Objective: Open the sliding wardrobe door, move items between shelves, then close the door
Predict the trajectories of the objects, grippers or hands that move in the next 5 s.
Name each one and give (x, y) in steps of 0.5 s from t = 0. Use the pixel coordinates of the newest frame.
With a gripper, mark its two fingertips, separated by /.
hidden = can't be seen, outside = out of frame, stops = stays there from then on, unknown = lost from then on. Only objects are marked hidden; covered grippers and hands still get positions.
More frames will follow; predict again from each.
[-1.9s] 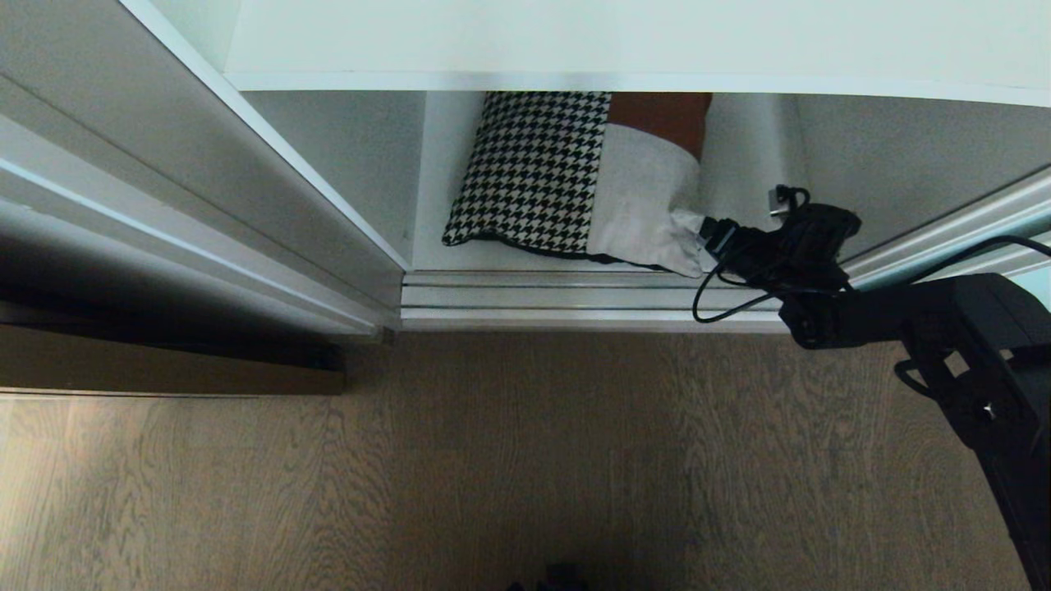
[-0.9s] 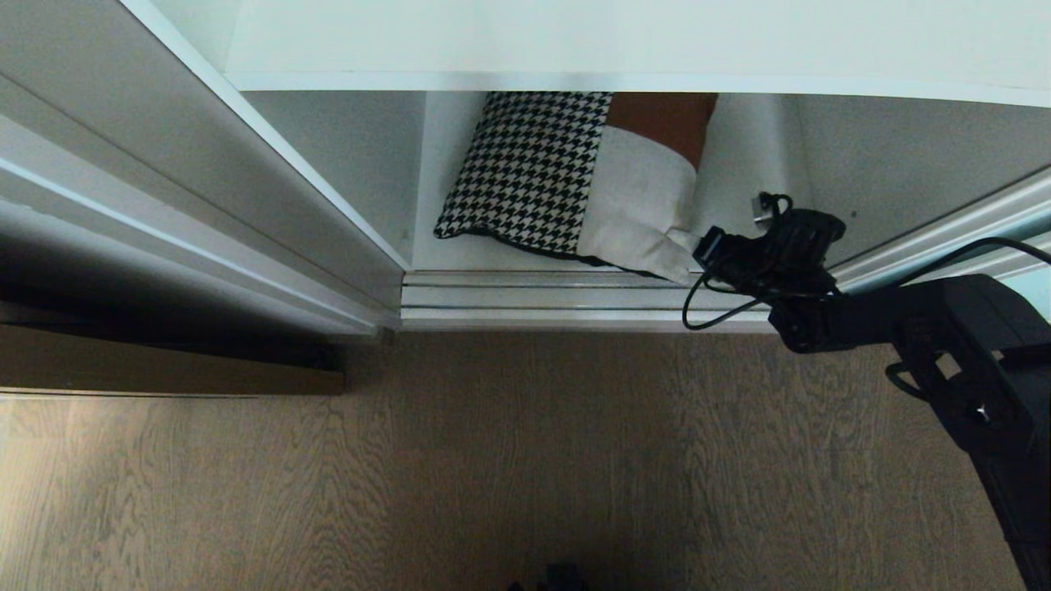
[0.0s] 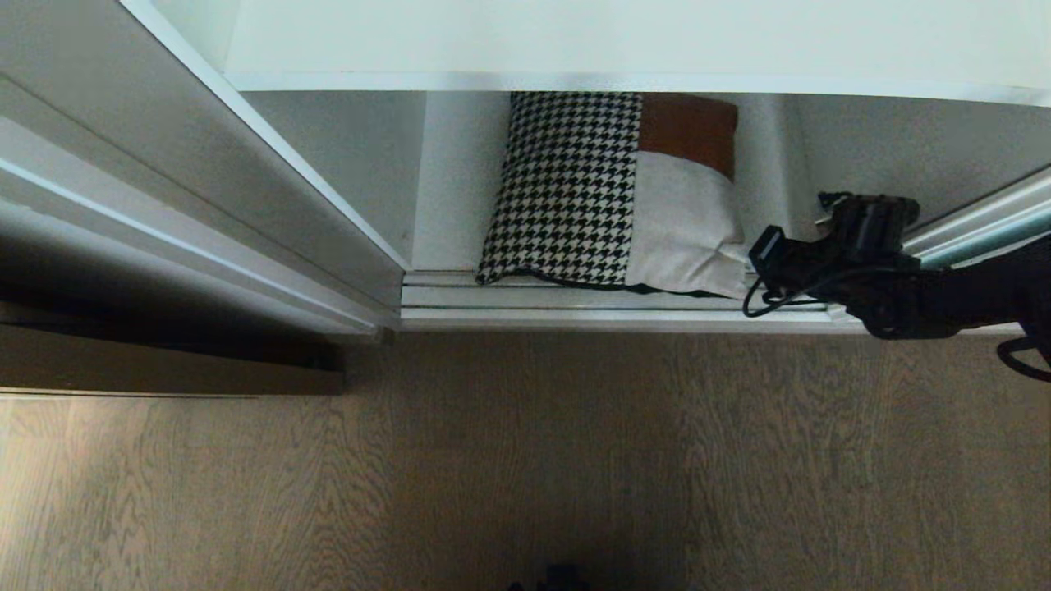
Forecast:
houndstooth patchwork cushion: (616, 187) (636, 198) (641, 207) stops
robot's left gripper: outside outside outside outside (93, 567)/(95, 568) (274, 455)/(275, 455) (407, 419)/(408, 419) (446, 384)/(453, 384) (452, 349)/(488, 339) (473, 318)/(512, 297) (482, 313)/(524, 297)
robot's right gripper: (718, 245)/(718, 247) (745, 255)/(746, 256) (746, 275)/(747, 276) (744, 278)/(745, 279) (735, 281)/(735, 282) (733, 280)/(734, 281) (727, 280)/(728, 281) (726, 280)/(727, 281) (725, 285)/(726, 286) (730, 291)/(731, 293) (732, 290)/(733, 291)

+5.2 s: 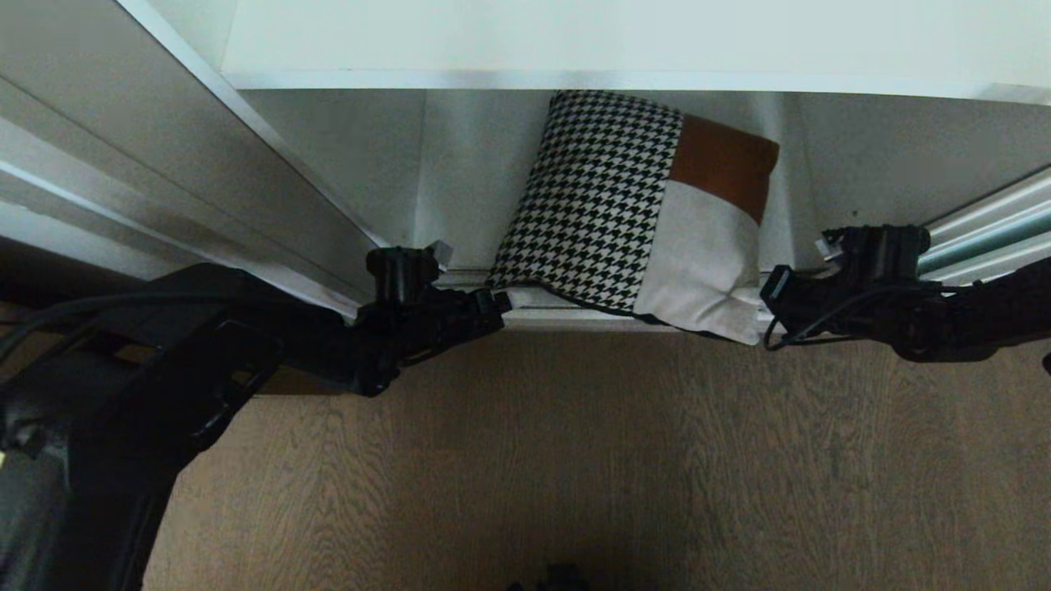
houndstooth patchwork cushion: (639, 213) (641, 217) (642, 220) (644, 222) (646, 225) (647, 227) (647, 227) (643, 229) (642, 234) (651, 244) (668, 260)
robot's left gripper: (485, 309)/(527, 295) (477, 278)/(518, 264) (483, 267)/(524, 253) (491, 256)/(530, 237) (505, 272)/(544, 248) (511, 272)/(550, 247) (523, 275)/(543, 263) (525, 276)/(528, 274) (526, 278)/(528, 276) (542, 268)/(545, 267) (554, 266)/(558, 265)
robot's right gripper: (732, 293)/(733, 294) (733, 299)/(734, 300) (728, 303)/(729, 305) (730, 307)/(731, 308) (729, 312)/(730, 313) (729, 314)/(730, 315) (729, 315)/(730, 316) (727, 316)/(728, 317) (735, 305)/(736, 306) (749, 286)/(750, 287) (771, 275)/(772, 277)

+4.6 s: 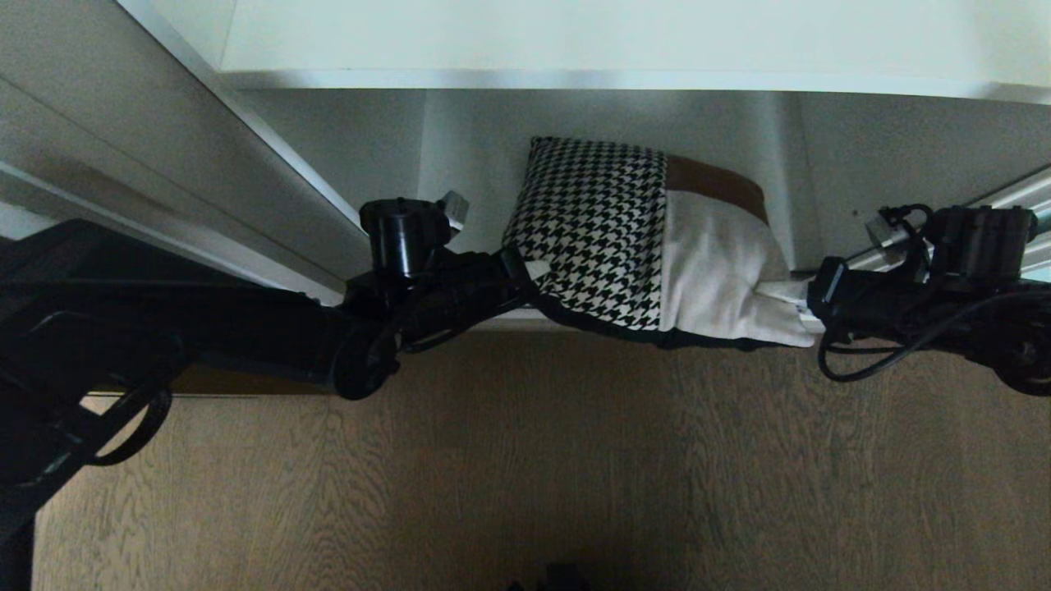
houndstooth patchwork cushion: (654, 246) (672, 263) (687, 282) (716, 308) (745, 341) (774, 376) (805, 421) (829, 458) (829, 466) (829, 476) (826, 480)
robot's left gripper: (544, 267)/(548, 265) (553, 266)/(557, 264) (555, 261)/(559, 259) (562, 263)/(567, 261) (554, 287)/(559, 285) (561, 305)/(566, 304) (561, 314)/(567, 313) (535, 366)/(540, 367) (524, 375)/(529, 375) (515, 382)/(520, 383) (520, 392)/(526, 393)
robot's right gripper: (753, 285)/(754, 287) (777, 274)/(778, 275) (797, 273)/(798, 274) (835, 286)/(836, 288) (889, 309)/(889, 311) (951, 356)/(950, 358) (1008, 413)/(1006, 414) outside outside outside outside

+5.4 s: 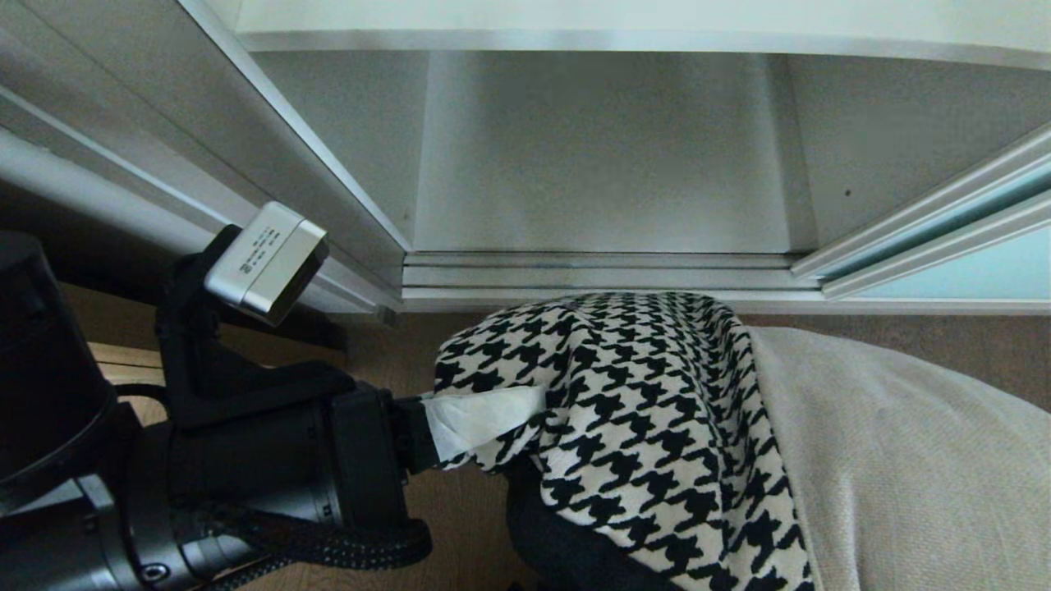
houndstooth patchwork cushion: (826, 491) (816, 487) (788, 471) (787, 472) (761, 443) (741, 437) (726, 429) stops
robot's left gripper: (531, 400)/(536, 401) (517, 388)/(523, 390) (458, 374)/(464, 375) (468, 362)/(475, 363) (464, 330)/(472, 329) (462, 326)/(471, 326) (455, 316)/(464, 315) (462, 331)/(471, 331) (466, 323)/(475, 323) (463, 332)/(472, 333) (458, 308)/(466, 308)
robot's right gripper: outside outside outside outside outside (1049, 480)/(1046, 479) (1011, 470)/(1009, 469) (986, 460)/(985, 459) (979, 474)/(978, 472) stops

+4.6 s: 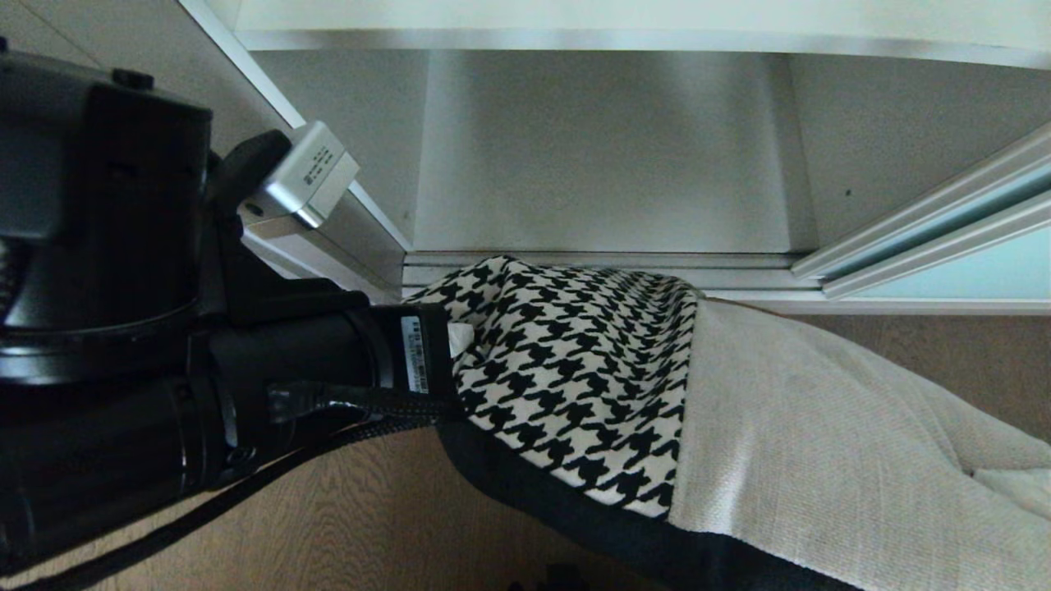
houndstooth patchwork cushion: (723, 433) (718, 426) (719, 424) (718, 424) (721, 425) (722, 429) (723, 435) (725, 443) (726, 452) (726, 459) (723, 470)
robot's left gripper: (462, 329)/(471, 329) (458, 311)/(466, 311) (459, 311)/(467, 311) (455, 308)/(463, 308) (452, 303)/(460, 303) (449, 299)/(458, 298) (447, 295)/(456, 295) (444, 296)/(453, 295) (445, 301)/(453, 301) (442, 305)/(451, 305) (441, 309)/(449, 310)
robot's right gripper: (986, 474)/(985, 472) (988, 474)/(986, 473) (991, 473)/(989, 472) (999, 474)/(997, 473) (1009, 476)/(1007, 475) (1020, 485)/(1017, 484) (1022, 488)/(1020, 487) (1023, 488)/(1020, 486) (1021, 488)/(1019, 487) stops

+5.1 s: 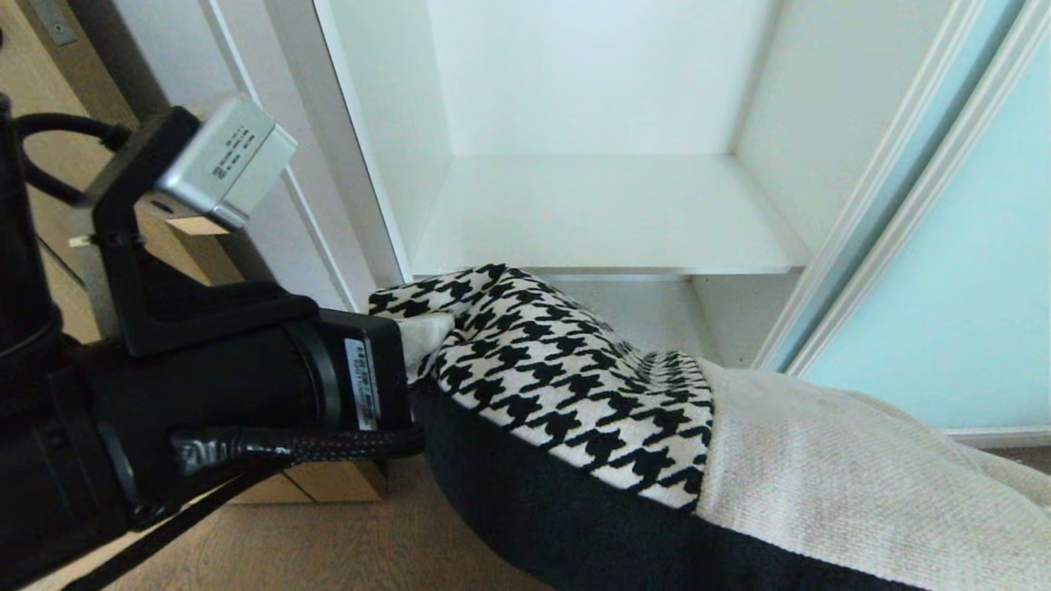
houndstooth patchwork cushion: (723, 473) (723, 477) (719, 477) (722, 454) (716, 314) (653, 225) (613, 212) (603, 229) (601, 245) (598, 238) (594, 230)
robot's left gripper: (439, 311)/(447, 312) (442, 317)/(450, 318) (442, 323)/(450, 324) (447, 306)/(455, 307) (452, 187)/(460, 185) (439, 142)/(447, 140) (445, 153)/(451, 151) (459, 219)/(464, 218) (472, 269)/(477, 268) (467, 262)/(472, 261) (465, 249)/(469, 248)
robot's right gripper: (1022, 499)/(1020, 498) (1010, 496)/(1009, 495) (1006, 491)/(1004, 490) (1013, 470)/(1011, 469) (965, 269)/(964, 271) (823, 129)/(824, 130) (750, 148)/(752, 149) (727, 206)/(729, 207) (718, 234)/(719, 235) (705, 244)/(707, 245) (703, 231)/(704, 232)

